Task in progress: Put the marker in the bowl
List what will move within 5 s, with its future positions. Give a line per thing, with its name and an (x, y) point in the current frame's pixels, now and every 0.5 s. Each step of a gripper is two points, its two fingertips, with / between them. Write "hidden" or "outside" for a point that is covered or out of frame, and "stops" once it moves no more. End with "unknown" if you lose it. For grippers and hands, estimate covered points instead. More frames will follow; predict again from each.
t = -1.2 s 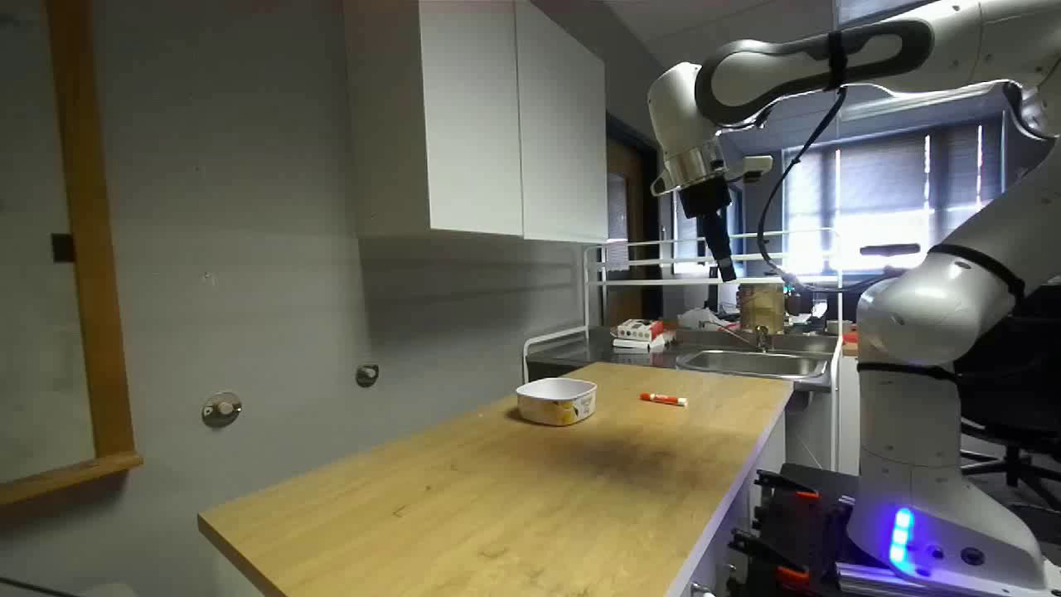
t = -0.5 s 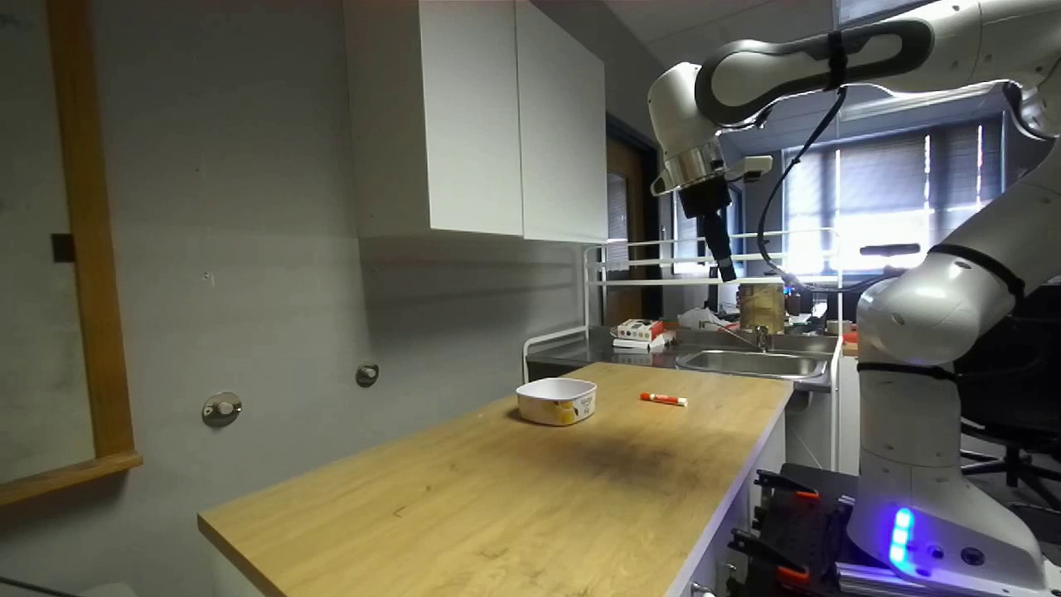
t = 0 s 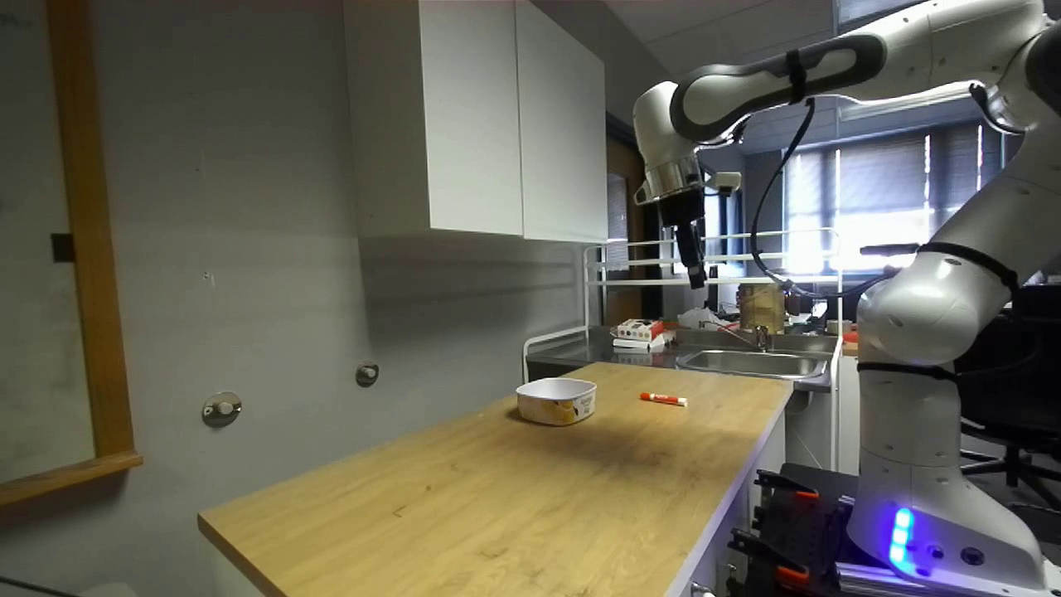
gripper: (700, 280)/(696, 286) (679, 305)/(667, 310) (661, 324)/(646, 327) (656, 348)/(640, 353) (669, 357)/(652, 361) (664, 359)/(648, 364) (666, 377)/(652, 382) (664, 385)/(648, 389) (673, 395)/(657, 400) (675, 401)/(665, 404) (672, 401)/(668, 402)

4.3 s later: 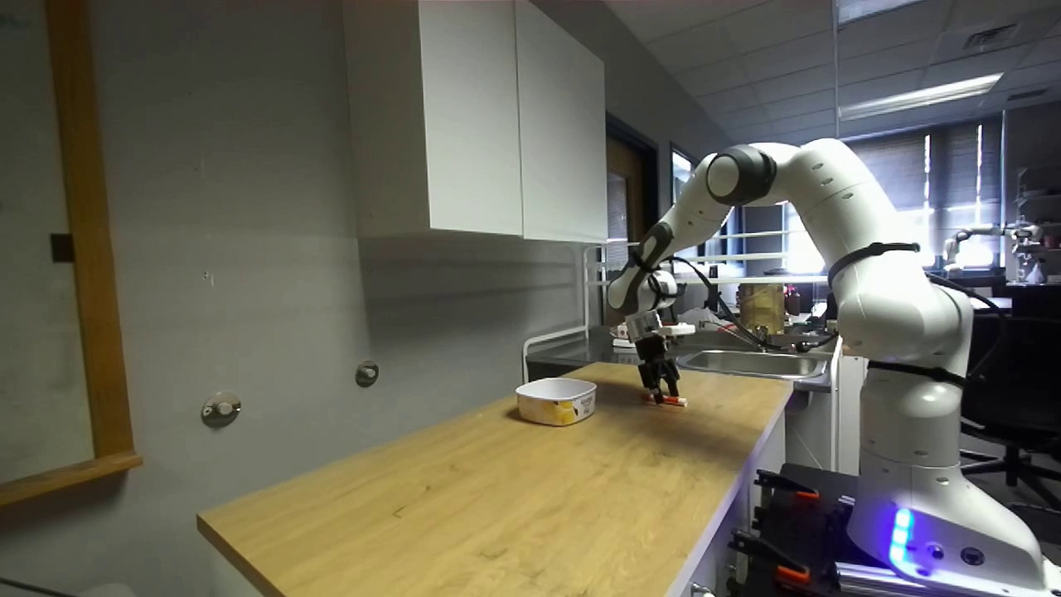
red and white marker: (663, 400) (664, 398) (666, 396) (662, 383) (648, 350) (612, 333) (585, 329) (587, 343) (588, 358) (593, 361) (597, 360)
gripper: (676, 399)/(662, 403) (672, 402)/(667, 404) (672, 401)/(669, 402) (671, 386)/(668, 388) (654, 351)/(650, 352) (617, 336)/(613, 338) (589, 324)/(585, 327) (582, 330)/(578, 333) (592, 355)/(589, 359) (600, 361)/(597, 365) (601, 356)/(598, 360)

